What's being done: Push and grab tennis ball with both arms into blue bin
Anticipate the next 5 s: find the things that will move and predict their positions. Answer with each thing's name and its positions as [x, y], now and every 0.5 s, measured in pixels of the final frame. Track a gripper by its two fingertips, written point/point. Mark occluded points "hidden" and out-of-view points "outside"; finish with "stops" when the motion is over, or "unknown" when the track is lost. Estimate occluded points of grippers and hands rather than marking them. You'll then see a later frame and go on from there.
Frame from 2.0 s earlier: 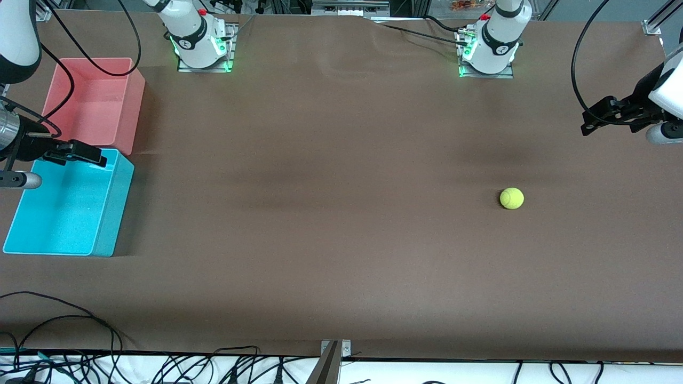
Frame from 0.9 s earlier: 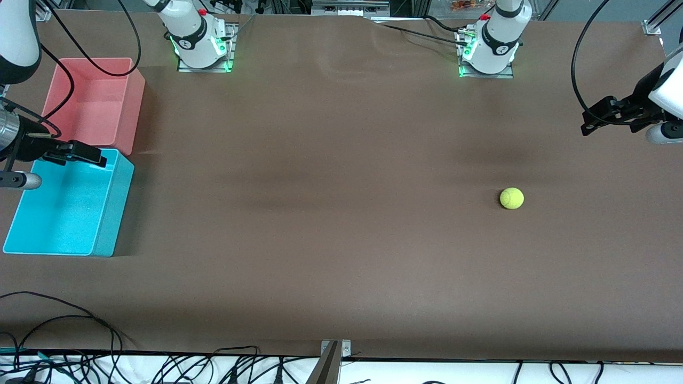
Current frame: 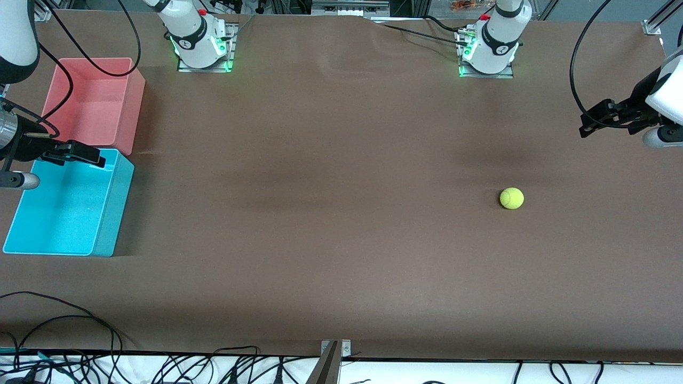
robot's left gripper: [583, 132]/[627, 129] [583, 132]/[627, 130] [590, 149]/[633, 145] [581, 158]/[622, 154] [572, 159]/[611, 155] [558, 174]/[594, 171] [553, 186]/[586, 182] [541, 195]/[572, 193] [532, 195]/[557, 196] [546, 194]/[548, 195] [551, 197]/[551, 197]

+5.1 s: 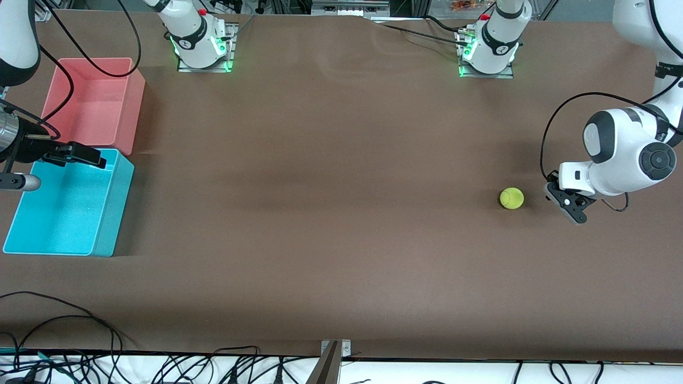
yellow tennis ball: [512, 198] [512, 198] [512, 198] [512, 198] [511, 198] [470, 199] [402, 206] [340, 217] [283, 228] [239, 246] [204, 261]
robot's left gripper: [549, 197]/[550, 197] [541, 203]/[541, 203] [541, 201]/[541, 202] [537, 200]/[537, 200] [528, 204]/[528, 204] [485, 204]/[485, 204] [480, 208]/[480, 208] [496, 198]/[503, 208] [515, 174]/[537, 199] [530, 168]/[555, 193] [538, 164]/[569, 186]
robot's right gripper: [66, 163]/[102, 164] [66, 163]/[102, 164] [66, 163]/[102, 165] [67, 163]/[103, 165] [68, 164]/[104, 165] [69, 164]/[104, 166] [70, 165]/[106, 166] [73, 166]/[109, 168] [78, 170]/[113, 170] [105, 180]/[135, 171] [118, 211]/[145, 192]

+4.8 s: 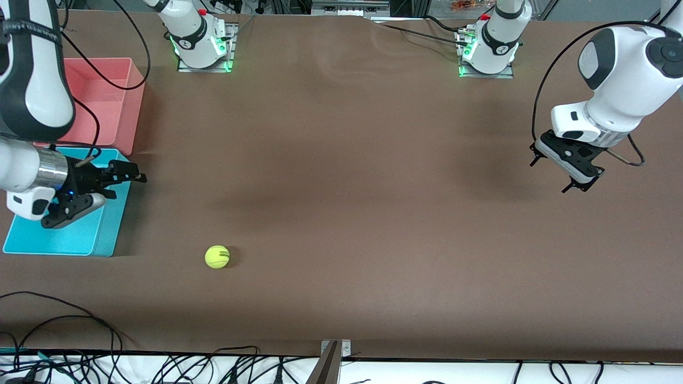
yellow tennis ball: [217, 257] [188, 266] [162, 280] [149, 291] [150, 295] [154, 295] [155, 297] [155, 295] [151, 284] [136, 258] [99, 230]
robot's left gripper: [535, 165]/[565, 189] [540, 160]/[574, 181] [548, 153]/[586, 171] [554, 150]/[594, 166] [554, 148]/[594, 163] [557, 139]/[597, 152] [564, 131]/[606, 142] [572, 122]/[616, 132] [576, 112]/[621, 116] [574, 108]/[617, 107] [572, 111]/[614, 109]
robot's right gripper: [116, 194]/[143, 179] [117, 237]/[145, 215] [120, 269]/[147, 248] [128, 292]/[156, 270] [130, 308]/[158, 285] [138, 307]/[165, 284] [146, 305]/[165, 290] [147, 304]/[166, 288] [143, 292]/[162, 278] [128, 265]/[147, 252] [100, 230]/[116, 219]

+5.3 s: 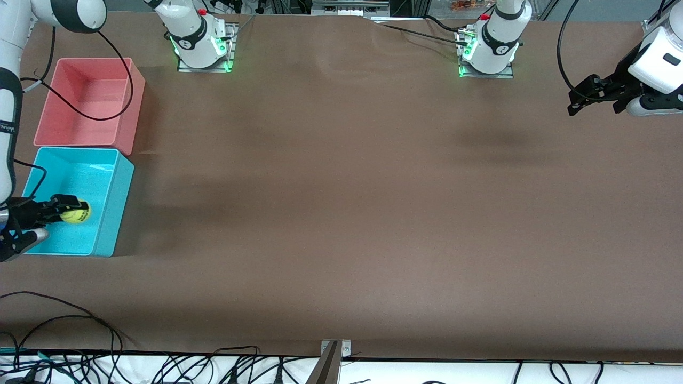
robot's left gripper: [572, 111]/[613, 109] [577, 116]/[620, 114] [578, 122]/[621, 120] stops
robot's right gripper: [70, 216]/[87, 205] [57, 208]/[73, 199] [61, 206]/[77, 198] [55, 210]/[78, 198] [49, 225]/[75, 209] [53, 228]/[83, 210] [58, 213]/[94, 199] [69, 182]/[104, 173] [59, 156]/[94, 152] [50, 134]/[88, 131] [43, 136]/[83, 133]

